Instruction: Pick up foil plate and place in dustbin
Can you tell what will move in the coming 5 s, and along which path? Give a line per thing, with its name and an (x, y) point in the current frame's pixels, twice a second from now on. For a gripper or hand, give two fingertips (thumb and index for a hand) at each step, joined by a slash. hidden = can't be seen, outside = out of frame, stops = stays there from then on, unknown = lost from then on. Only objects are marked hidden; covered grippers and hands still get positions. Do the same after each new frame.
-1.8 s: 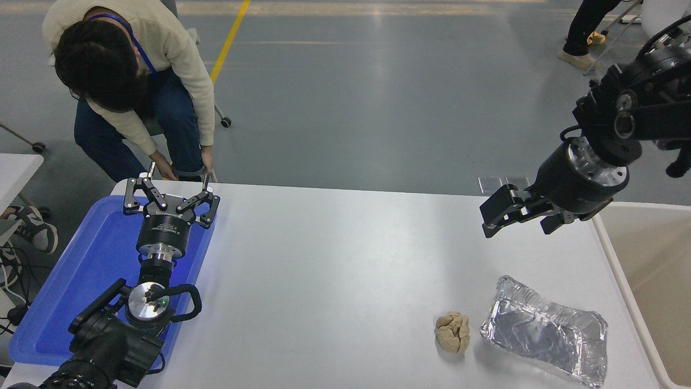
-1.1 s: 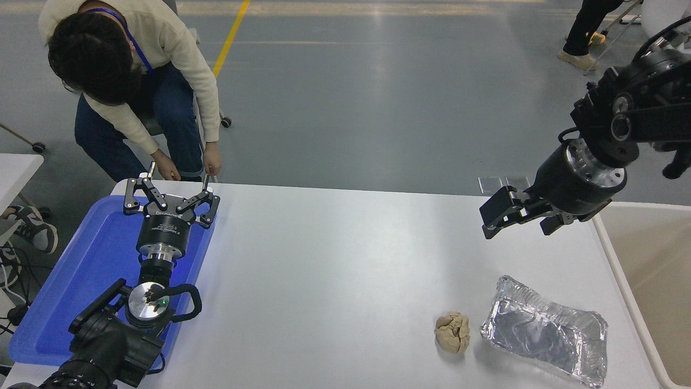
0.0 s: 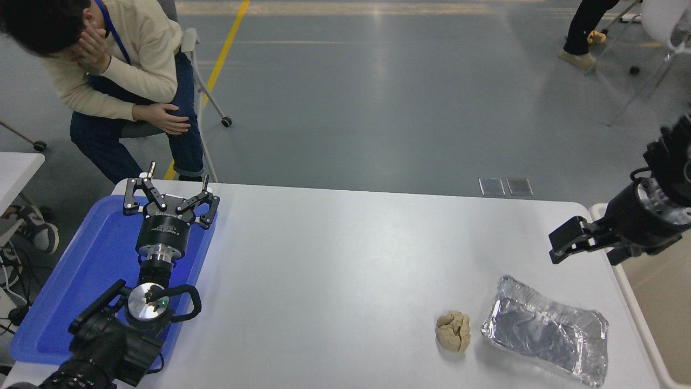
crumpled foil tray: (545, 330) (545, 330) (545, 330) (545, 330) (547, 331) (546, 334) (557, 311) (582, 275) (595, 246) (588, 229) (594, 225)
left hand: (178, 108)/(189, 120) (180, 111)/(190, 122) (181, 117)/(190, 127) (181, 122)/(190, 132) (181, 124)/(190, 134) (149, 99)/(160, 111) outside outside outside outside outside
right hand: (89, 28)/(78, 39) (94, 30)/(82, 44) (95, 32)/(84, 47) (97, 32)/(85, 48) (99, 32)/(86, 48) (95, 21)/(91, 19) outside outside outside outside outside
robot's right gripper: (557, 257)/(611, 259) (608, 307)/(663, 315) (603, 333)/(656, 345) (596, 348)/(647, 361) (601, 354)/(601, 354) (591, 353)/(591, 353) (601, 329)/(601, 329) (637, 283)/(637, 283) (656, 240)/(656, 240) (649, 223)/(649, 223) (650, 219)/(650, 219)

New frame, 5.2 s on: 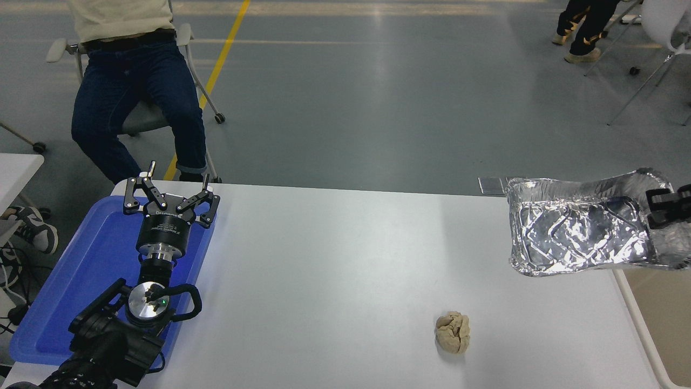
crumpled foil tray: (598, 224) (677, 208) (690, 219) (690, 231) (690, 233) (690, 242) (690, 257) hidden hidden hidden hidden
robot's right gripper: (657, 220)/(657, 220) outside outside outside outside outside outside outside (634, 218)/(668, 251) (597, 204)/(641, 226) (576, 194)/(628, 205)

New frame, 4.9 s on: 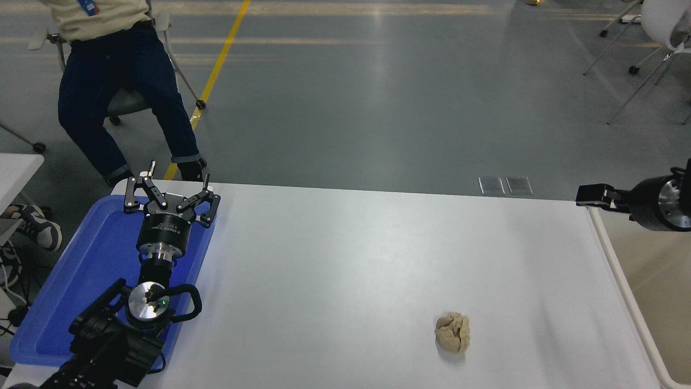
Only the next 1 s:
robot's right gripper: (582, 198)/(632, 212) (537, 195)/(590, 200) (483, 220)/(536, 223)

